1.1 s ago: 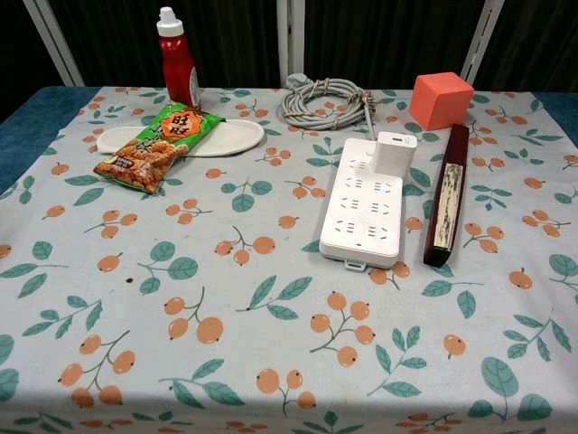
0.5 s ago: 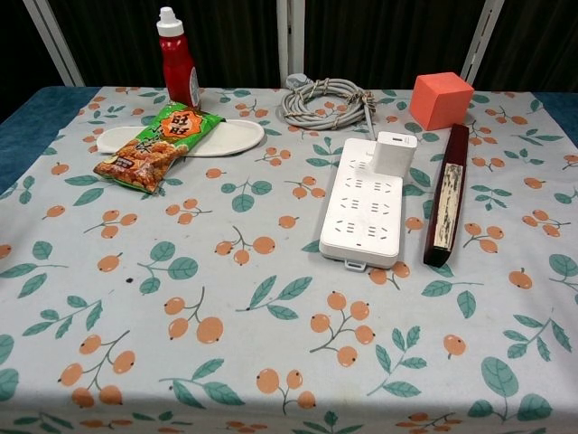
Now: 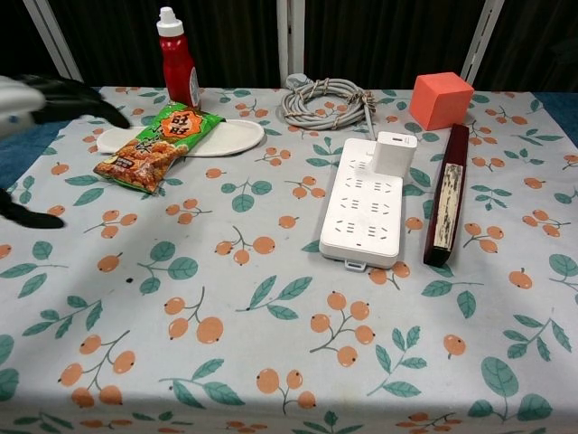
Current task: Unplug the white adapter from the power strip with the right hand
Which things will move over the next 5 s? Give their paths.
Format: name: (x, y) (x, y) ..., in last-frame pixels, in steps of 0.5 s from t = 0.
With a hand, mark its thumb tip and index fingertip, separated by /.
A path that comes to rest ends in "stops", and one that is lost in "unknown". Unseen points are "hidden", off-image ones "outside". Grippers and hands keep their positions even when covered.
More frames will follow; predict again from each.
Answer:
white power adapter: (394, 154) (394, 154) (394, 154) (394, 154) (396, 155) (400, 153) (408, 148) (439, 124) (436, 128) (424, 132) (424, 132)
left robot hand: (63, 223)/(129, 126) (267, 269)/(351, 196) (299, 291)/(377, 228) (312, 289)/(380, 234) (317, 286)/(380, 232) (315, 283)/(376, 229) (314, 280)/(374, 226) (293, 269)/(365, 200) (255, 222)/(325, 137) (107, 139)/(144, 40) outside
right robot hand: outside (448, 152)/(415, 92) (407, 170)/(382, 130) (393, 176)/(372, 150) (390, 170)/(372, 160) (393, 165)/(376, 158) (399, 159)/(383, 149) (428, 134)/(413, 124) (428, 128)/(409, 112) (482, 107)/(469, 56) outside

